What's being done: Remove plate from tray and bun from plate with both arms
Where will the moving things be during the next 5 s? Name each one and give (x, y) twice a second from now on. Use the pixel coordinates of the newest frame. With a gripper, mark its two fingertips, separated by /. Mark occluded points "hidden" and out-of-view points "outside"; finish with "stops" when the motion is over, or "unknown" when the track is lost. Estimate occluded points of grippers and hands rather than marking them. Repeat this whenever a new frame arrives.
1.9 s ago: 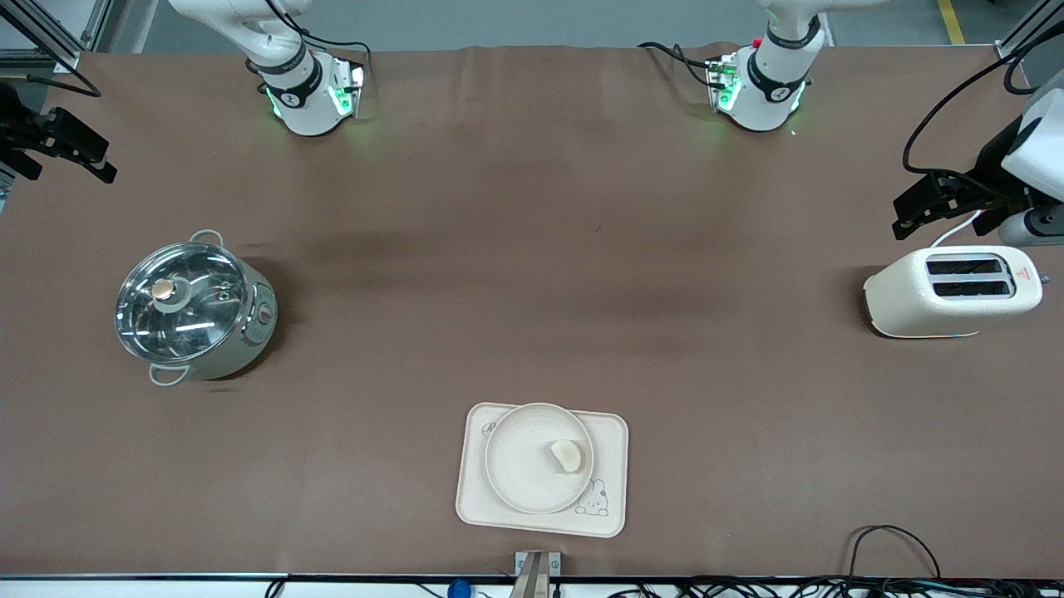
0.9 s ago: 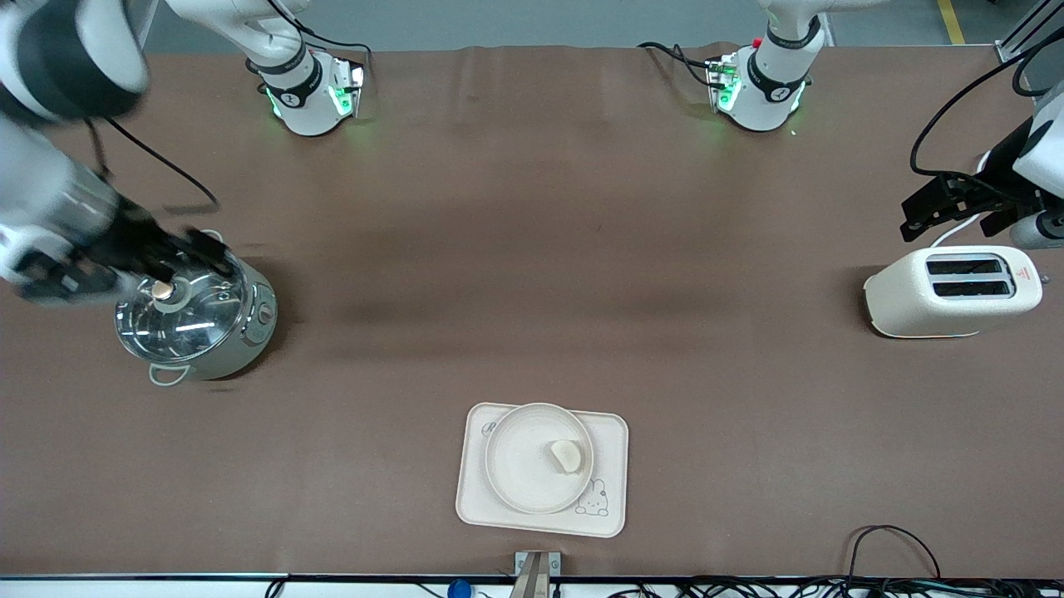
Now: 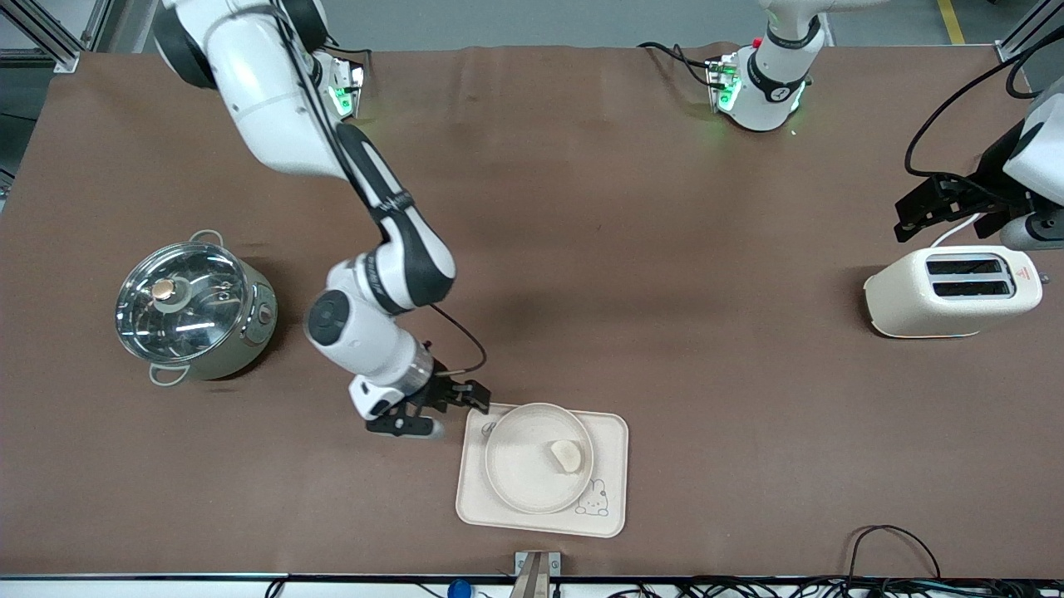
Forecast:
round cream plate: (539, 458) (539, 458) (539, 458) (539, 458) (539, 458) (539, 458) (541, 451) (541, 443) (537, 431) (533, 414) (537, 370)
small white bun: (565, 455) (565, 455) (565, 455) (565, 455) (565, 454) (565, 454) (563, 433) (560, 414) (555, 403) (550, 386) (551, 341)
rectangular cream tray: (542, 470) (544, 470) (545, 470) (546, 470) (546, 470) (547, 470) (547, 462) (547, 455) (547, 449) stops
robot's right gripper: (446, 409)/(485, 410) (459, 444)/(494, 446) (467, 450)/(492, 451) (465, 455)/(491, 456) (469, 454)/(495, 454) (484, 452)/(491, 451) (488, 451)/(490, 451) (489, 449)/(491, 449) (481, 440)/(483, 440) (480, 430)/(482, 430) (490, 374)/(492, 374)

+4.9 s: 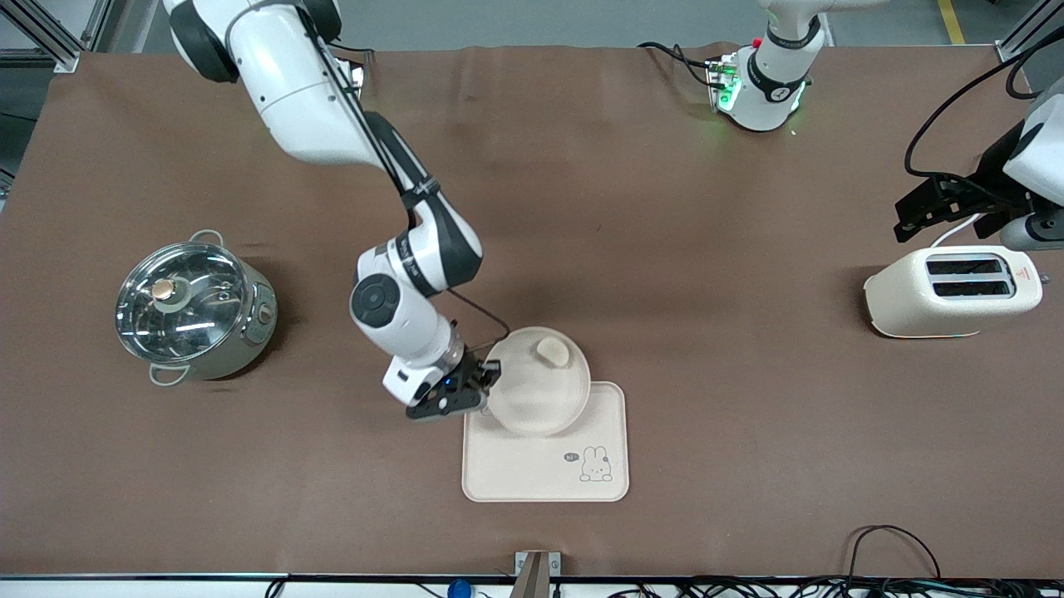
round cream plate: (537, 380) (535, 339) (534, 336) (533, 336) (533, 336) (532, 336) (532, 336) (536, 334) (542, 335) stops
small white bun: (552, 350) (547, 312) (545, 306) hidden hidden hidden hidden hidden hidden hidden hidden
robot's left gripper: (901, 236)/(974, 232) (901, 236)/(974, 232) (880, 226)/(949, 224) (721, 272)/(777, 268) (558, 317)/(610, 327) (518, 331)/(563, 340) (521, 325)/(563, 334) (524, 312)/(565, 321) (532, 312)/(566, 319) (553, 316)/(558, 317) (645, 351)/(648, 352)
robot's right gripper: (482, 394)/(484, 393) (486, 348)/(487, 348) (470, 344)/(493, 338) (397, 349)/(443, 346) (235, 332)/(288, 336) (82, 236)/(145, 245) (36, 204)/(102, 210) (43, 205)/(109, 211) (52, 206)/(118, 211) (45, 203)/(110, 209) (59, 199)/(125, 203)

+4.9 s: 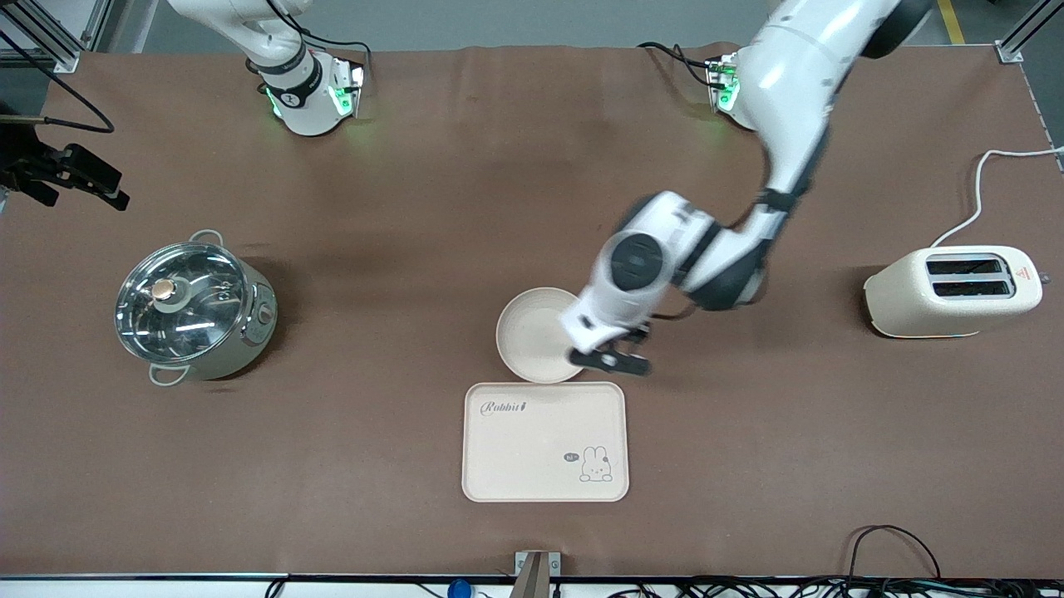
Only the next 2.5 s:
robot's left gripper: (600, 336)/(604, 336) (713, 363)/(716, 363) (717, 364)/(731, 369) (742, 359)/(790, 375) (867, 301)/(935, 311) (927, 244)/(1007, 249)

